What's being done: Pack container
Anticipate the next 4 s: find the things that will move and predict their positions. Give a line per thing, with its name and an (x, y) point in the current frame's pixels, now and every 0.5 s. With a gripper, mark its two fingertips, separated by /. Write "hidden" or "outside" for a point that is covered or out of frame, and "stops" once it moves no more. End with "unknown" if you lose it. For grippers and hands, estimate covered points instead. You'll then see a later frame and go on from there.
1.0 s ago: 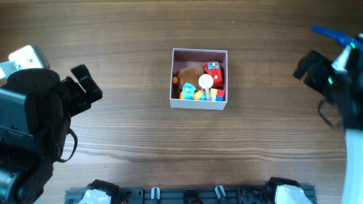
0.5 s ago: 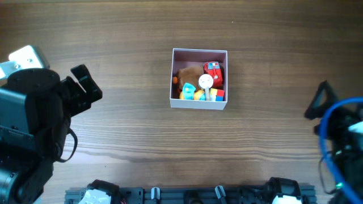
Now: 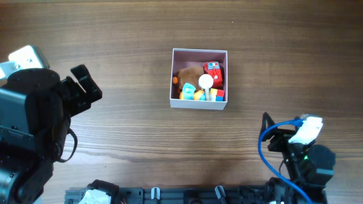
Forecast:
robot's left gripper: (43, 87)/(84, 68) (43, 87)/(84, 68) (43, 87)/(84, 68) (41, 88)/(82, 68) (27, 108)/(56, 82) (74, 120)/(96, 105) (79, 121)/(100, 107) stops
robot's right gripper: (265, 114)/(294, 117) (257, 120)/(284, 122) stops

